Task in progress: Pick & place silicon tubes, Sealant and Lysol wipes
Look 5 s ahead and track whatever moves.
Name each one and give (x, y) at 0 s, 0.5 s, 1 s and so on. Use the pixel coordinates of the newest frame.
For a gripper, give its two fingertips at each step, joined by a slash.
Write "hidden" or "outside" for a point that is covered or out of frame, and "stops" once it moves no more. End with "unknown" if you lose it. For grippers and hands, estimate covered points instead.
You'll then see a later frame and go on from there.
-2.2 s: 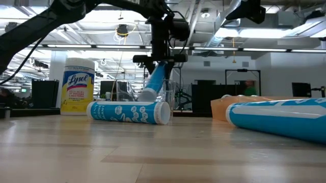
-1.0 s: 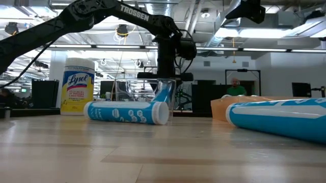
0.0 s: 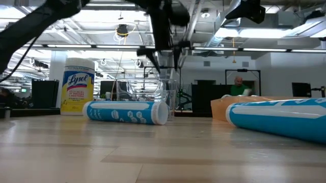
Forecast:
robot's left gripper: (161, 75)/(176, 72) (158, 27)/(173, 19) (135, 24)/(156, 19) (114, 44)/(137, 44) (116, 41)/(137, 41) (121, 37)/(137, 37) (107, 16)/(120, 12) (83, 27)/(97, 23) (84, 26)/(97, 24) (87, 26)/(99, 23) (89, 26)/(101, 22)
robot's right gripper: outside/(226, 18) outside/(226, 19) outside/(226, 19) (232, 4)/(232, 25) (250, 47)/(251, 61) (276, 60)/(282, 74) (288, 74)/(309, 87) (263, 75)/(292, 91) (259, 80)/(291, 96) (278, 125)/(316, 133) (303, 143)/outside

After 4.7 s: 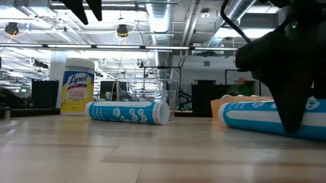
blue and white sealant tube: (280, 118) (283, 117) (279, 104) (256, 61) (222, 25) hidden hidden hidden hidden hidden hidden
robot's left gripper: (88, 26)/(100, 22) (89, 26)/(101, 22) (88, 26)/(100, 22) (85, 27)/(98, 21) (87, 26)/(99, 20) (133, 0)/outside outside outside outside outside outside
robot's right gripper: (295, 139)/outside (308, 144)/outside (294, 123)/(318, 128) (246, 76)/(266, 88) (201, 24)/(215, 40) outside outside outside outside outside outside

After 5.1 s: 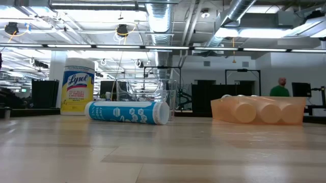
blue and white sealant tube: hidden hidden (173, 3) (164, 16) (154, 29) (149, 53) (145, 76) (141, 86) (141, 95) (141, 101) (142, 107)
robot's left gripper: outside outside outside (160, 8)/outside (151, 27)/(160, 21) (150, 57)/(159, 53) (147, 76)/(156, 73) (145, 82)/(154, 79) (145, 92)/(154, 90) (145, 101)/(155, 99) (144, 104)/(156, 101)
robot's right gripper: outside outside outside outside/(189, 0) outside/(194, 8) outside/(195, 10) outside/(195, 10) outside/(195, 9) stops

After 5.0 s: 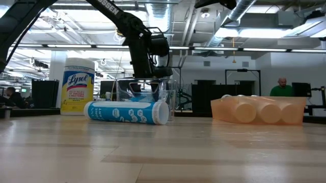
robot's left gripper: (144, 104)/(156, 101) (143, 104)/(159, 100) (150, 76)/(164, 70) (122, 42)/(135, 39) (93, 23)/(105, 22) (83, 13)/(94, 8) (82, 10)/(92, 4) stops
robot's right gripper: outside/(195, 7) outside/(195, 7) outside/(195, 6) outside/(181, 13) (155, 41)/(164, 52) (121, 66)/(134, 73) (127, 82)/(140, 87) (134, 99)/(149, 101) (129, 94)/(144, 97) (128, 89)/(141, 91) (124, 103)/(137, 104)

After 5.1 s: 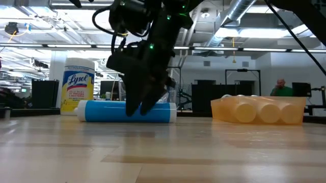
blue and white sealant tube: (127, 112) (127, 111) (128, 111) (129, 112) (129, 112) (132, 108) (130, 82) (138, 42) (151, 26) (163, 46) (166, 71)
robot's left gripper: (82, 9)/(92, 4) (82, 9)/(93, 3) (83, 9)/(93, 3) (84, 9)/(94, 3) (84, 9)/(94, 3) (85, 8)/(96, 1) (85, 9)/(95, 1) (85, 9)/(96, 1) (95, 4)/outside outside outside
robot's right gripper: (129, 111)/(141, 111) (113, 87)/(125, 89) (120, 95)/(130, 96) (123, 109)/(133, 107) (125, 116)/(135, 115) (133, 124)/(141, 122) (133, 118)/(142, 119) (125, 39)/(137, 51) (141, 26)/(152, 35) (150, 50)/(161, 56) (148, 74)/(159, 78)

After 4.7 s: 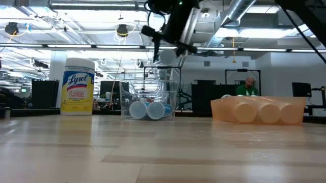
blue and white sealant tube: (167, 57) (165, 80) (163, 93) (160, 95) (156, 94) (152, 94) stops
robot's left gripper: outside outside outside outside outside outside outside outside (83, 16)/outside (85, 32)/(82, 12) (87, 44)/(85, 27)
robot's right gripper: (153, 60)/(164, 64) (148, 82)/(159, 85) (153, 91)/(165, 93) (151, 90)/(164, 94) (155, 67)/(168, 71) (186, 20)/(193, 23) outside (254, 8)/(255, 15) (284, 20)/(282, 31) (299, 5)/(293, 19) (296, 4)/(286, 20)

